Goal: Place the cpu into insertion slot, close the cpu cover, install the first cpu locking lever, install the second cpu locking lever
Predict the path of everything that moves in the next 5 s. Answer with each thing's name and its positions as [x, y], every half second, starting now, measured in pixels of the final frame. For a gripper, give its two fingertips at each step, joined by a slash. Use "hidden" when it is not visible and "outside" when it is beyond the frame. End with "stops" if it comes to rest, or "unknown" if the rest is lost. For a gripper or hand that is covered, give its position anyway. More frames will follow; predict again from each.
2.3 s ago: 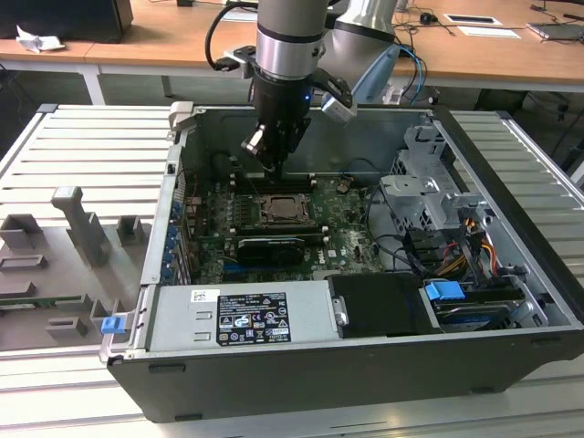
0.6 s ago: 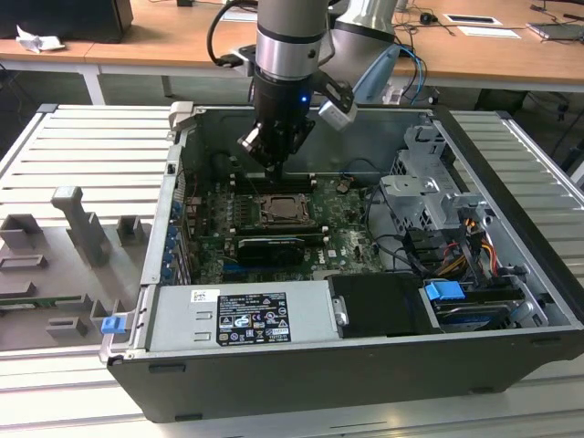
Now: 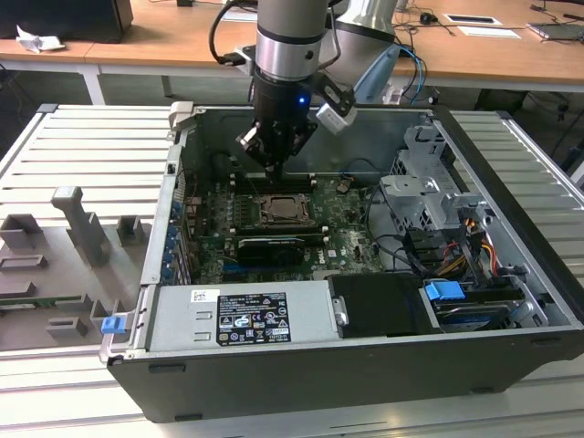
gripper: [274, 184]/[273, 185] [275, 185]/[275, 185] [276, 185]/[276, 185] [277, 185]/[276, 186] [277, 186]/[276, 186] [275, 186]/[274, 186] [261, 186]/[261, 186] [255, 188]/[255, 188] [253, 188]/[253, 188] [248, 188]/[248, 188] [241, 188]/[241, 188]

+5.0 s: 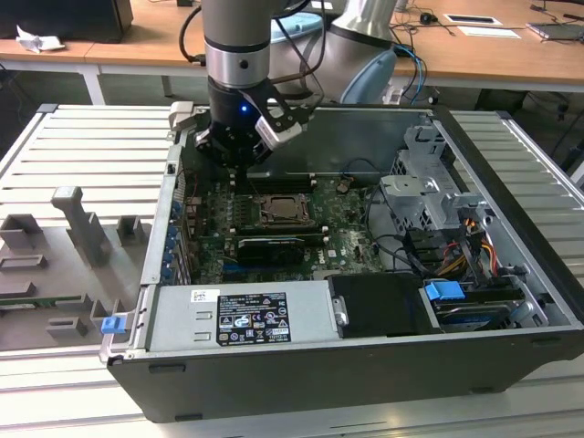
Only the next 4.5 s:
thin metal CPU locking lever: [253, 185] [253, 185] [253, 185] [253, 185] [253, 185] [254, 184] [256, 183] [260, 183] [268, 185] [277, 187]
gripper: [241, 188]/[241, 188] [238, 184]/[238, 184] [237, 182]/[236, 182] [237, 181]/[237, 181] [238, 181]/[238, 181] [241, 181]/[241, 181] [245, 181]/[245, 181] [252, 181]/[251, 181] [256, 181]/[256, 181] [261, 181]/[261, 181]

